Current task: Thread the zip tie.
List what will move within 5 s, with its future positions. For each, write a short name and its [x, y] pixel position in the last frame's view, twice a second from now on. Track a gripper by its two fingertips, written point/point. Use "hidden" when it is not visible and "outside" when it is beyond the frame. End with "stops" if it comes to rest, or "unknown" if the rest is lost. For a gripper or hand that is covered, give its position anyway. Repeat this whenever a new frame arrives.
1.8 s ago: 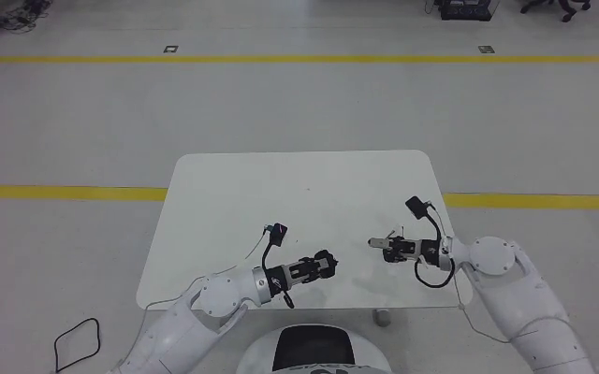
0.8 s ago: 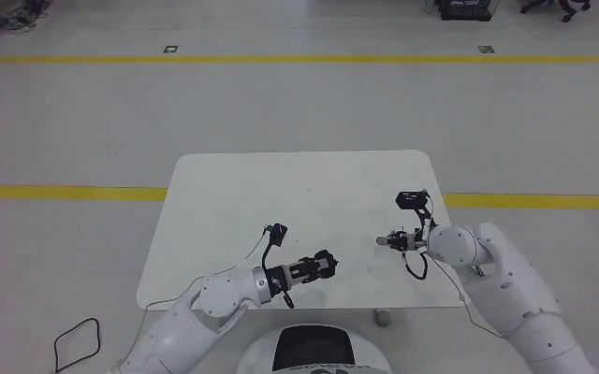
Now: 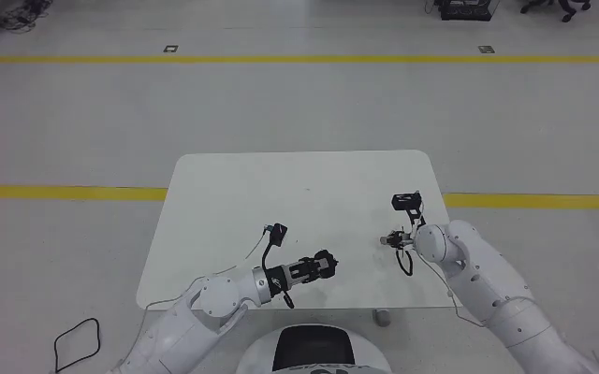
robot's right gripper: [378, 240]/[424, 237] [375, 242]/[419, 238] [378, 241]/[422, 237] [386, 243]/[413, 242] [389, 240]/[409, 239] [389, 239]/[403, 237] [392, 238]/[406, 237] [394, 240]/[407, 239] [394, 241]/[407, 239] [400, 240]/[401, 240] [404, 231]/[404, 231]

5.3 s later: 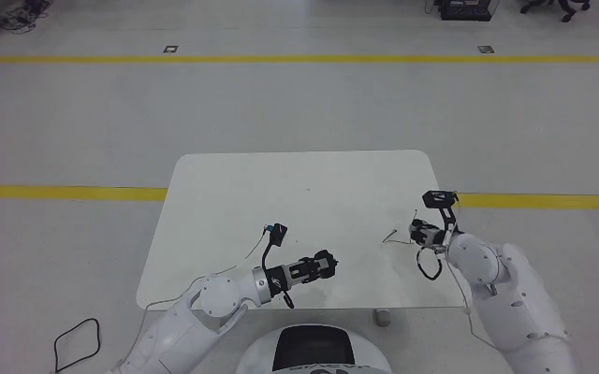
black zip tie: [413, 227] [409, 229] [392, 233] [387, 238] [386, 237] [381, 232] [371, 235] [364, 243] [358, 253] stops
robot's right gripper: [408, 227]/[409, 227] [403, 230]/[403, 229] [382, 236]/[382, 236] [380, 238]/[380, 238] [380, 238]/[380, 238] [372, 228]/[373, 228] [367, 231]/[367, 231] [355, 243]/[355, 243] [351, 251]/[351, 251] [352, 248]/[353, 248] [348, 252]/[348, 251]

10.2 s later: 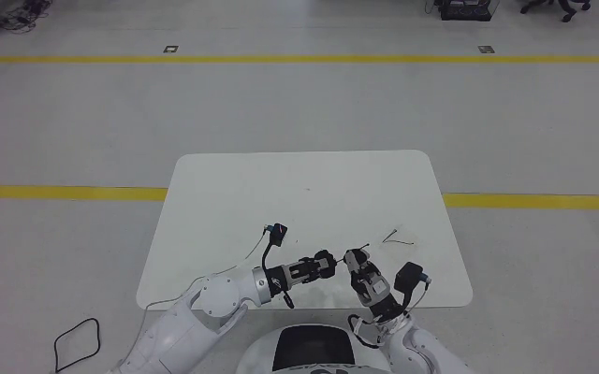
robot's right gripper: [347, 250]/[347, 249] [345, 248]/[346, 248] [342, 250]/[343, 250] [340, 252]/[340, 252] [340, 252]/[341, 251] [348, 266]/[371, 250] [360, 247]/[373, 239] [368, 231]/[364, 237] [380, 230]/[361, 242] [422, 234]/[378, 245] [433, 261]/[380, 264]

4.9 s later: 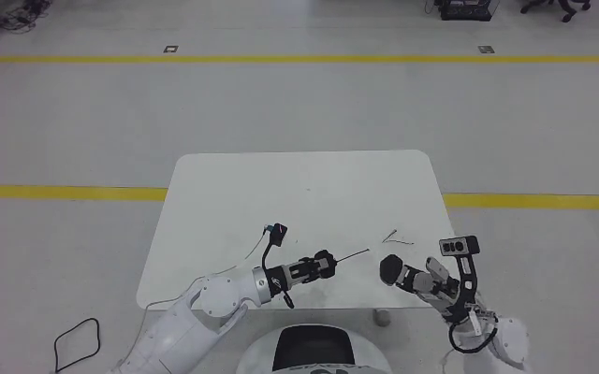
black zip tie: [352, 255] [348, 246] [344, 237] [343, 231] [346, 232] [349, 234] stops
black zip tie: [329, 264] [328, 258] [327, 253] [328, 251] [334, 254] [340, 257] [343, 258] [345, 258] stops
robot's left gripper: [334, 260]/[334, 260] [334, 258]/[334, 258] [325, 240]/[325, 239] [328, 241]/[328, 241] [340, 249]/[340, 248] [343, 250]/[343, 250] [345, 250]/[344, 249] [348, 252]/[347, 251] stops
robot's right gripper: [433, 261]/[380, 264] [433, 259]/[380, 263] [428, 262]/[367, 278] [415, 254]/[362, 274] [412, 254]/[354, 277] [416, 245]/[352, 270] [416, 241]/[351, 268] [389, 243]/[350, 263] [373, 246]/[350, 260] [363, 251]/[356, 255] [363, 255]/[355, 259]

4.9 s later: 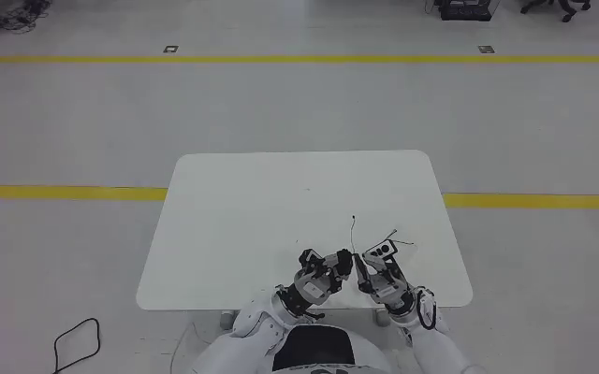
black zip tie: [352, 235] [357, 237] [357, 240] [351, 249] [360, 250] [368, 250] [368, 252] [368, 254] [366, 257] stops
robot's right gripper: [364, 253]/[356, 258] [362, 255]/[354, 260] [358, 256]/[358, 257] [358, 255]/[358, 255] [357, 254]/[357, 255] [355, 253]/[354, 254] [353, 254]/[353, 254] stops

